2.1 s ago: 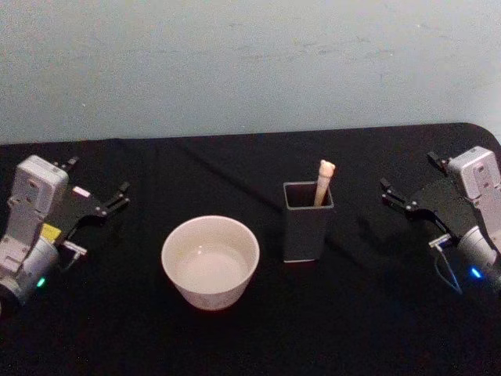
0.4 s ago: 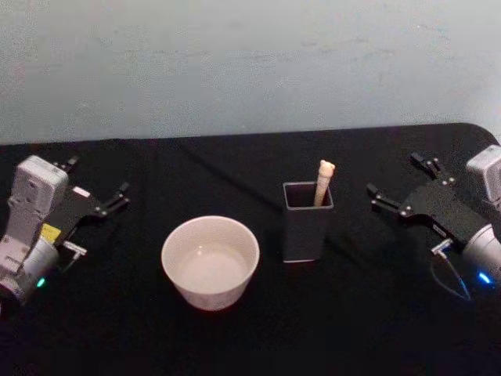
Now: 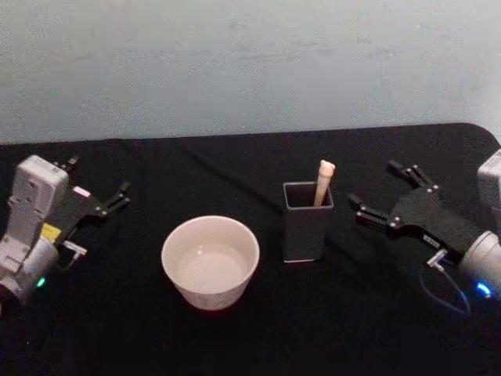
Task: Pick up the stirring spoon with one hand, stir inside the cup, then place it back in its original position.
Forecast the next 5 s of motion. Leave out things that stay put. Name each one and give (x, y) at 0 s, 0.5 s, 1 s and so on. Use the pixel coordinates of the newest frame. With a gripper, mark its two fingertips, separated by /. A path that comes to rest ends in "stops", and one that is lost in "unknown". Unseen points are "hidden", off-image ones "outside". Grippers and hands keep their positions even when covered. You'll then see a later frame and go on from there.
metal spoon with cream handle: (318, 204) (318, 204) (318, 204) (318, 204) (318, 204) (318, 204) (319, 203) (320, 202) (322, 201) (322, 200) (322, 189)
robot's right gripper: (353, 198)/(391, 166) (329, 196)/(364, 167) (323, 185)/(357, 159) (318, 183)/(350, 159) (315, 185)/(346, 161) (316, 185)/(347, 161) (318, 181)/(343, 162) (326, 176)/(337, 168) (329, 175)/(336, 169) (329, 175)/(335, 170) (330, 162)/(337, 157)

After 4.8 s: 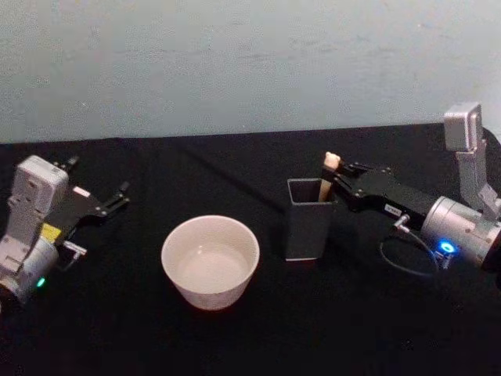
metal spoon with cream handle: (322, 197) (322, 177) (322, 156) (323, 139) (320, 127) (304, 125) (279, 140) (256, 166) (233, 192) (225, 212) (225, 217)
robot's right gripper: (328, 169)/(335, 164) (333, 148)/(340, 144) (334, 126)/(341, 122) (338, 105)/(345, 101) (339, 89)/(346, 85) (320, 88)/(327, 83) (288, 98)/(294, 93) (255, 127)/(261, 121) (234, 159)/(240, 151) (227, 183)/(232, 175) (226, 186)/(231, 178)

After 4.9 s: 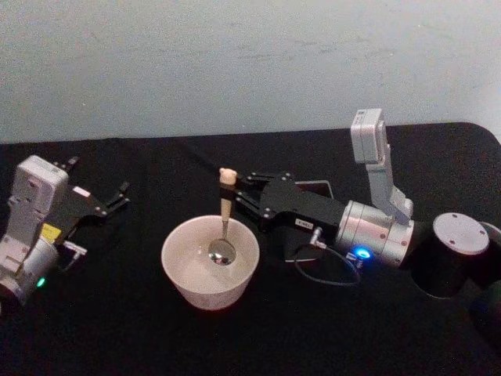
metal spoon with cream handle: (225, 217) (225, 216) (213, 227) (200, 237) (210, 227) (221, 221) (215, 242) (199, 244) (203, 227) (222, 231) (213, 241)
robot's right gripper: (226, 186)/(231, 178) (226, 185)/(232, 177) (223, 188)/(228, 180) (198, 207)/(203, 199) (196, 195)/(201, 187) (222, 191)/(228, 183) (218, 213)/(223, 204) (192, 220)/(197, 211) (201, 194)/(207, 186) (222, 198)/(228, 190) (208, 225)/(212, 216)

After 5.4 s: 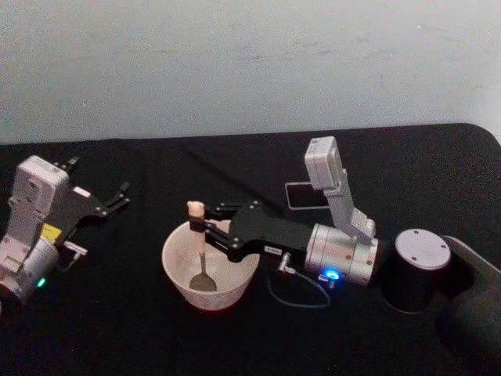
metal spoon with cream handle: (200, 249) (214, 233) (228, 232) (215, 248) (204, 231) (214, 222) (219, 239) (214, 236) (207, 227) (212, 213) (226, 192)
robot's right gripper: (195, 220)/(200, 211) (211, 200)/(216, 192) (224, 201)/(230, 193) (211, 217)/(216, 208) (196, 203)/(201, 194) (209, 188)/(215, 180) (217, 211)/(222, 202) (198, 209)/(203, 200) (202, 197)/(208, 188) (210, 181)/(216, 173) (227, 159)/(233, 151)

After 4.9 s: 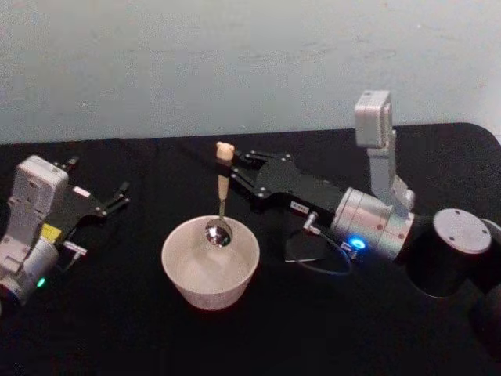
metal spoon with cream handle: (222, 195) (242, 181) (271, 161) (304, 149) (313, 155) (317, 166) (317, 178) (308, 196) (305, 205) (307, 205) (310, 206)
robot's right gripper: (223, 162)/(230, 154) (246, 147)/(253, 140) (279, 126)/(287, 119) (315, 113)/(323, 108) (340, 108)/(348, 103) (336, 123)/(345, 118) (323, 146)/(331, 141) (313, 166)/(321, 161) (311, 176)/(318, 172) (316, 177)/(324, 172) (320, 179)/(328, 175)

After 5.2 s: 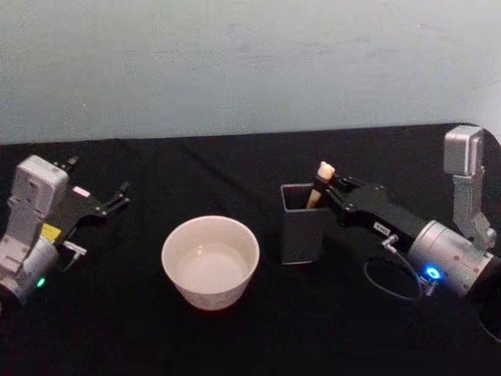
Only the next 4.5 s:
robot's right gripper: (321, 180)/(329, 176) (320, 183)/(327, 179) (320, 183)/(327, 179) (312, 185)/(331, 175) (306, 190)/(339, 172) (334, 133)/(376, 118) (371, 157)/(416, 146) (365, 189)/(409, 179) stops

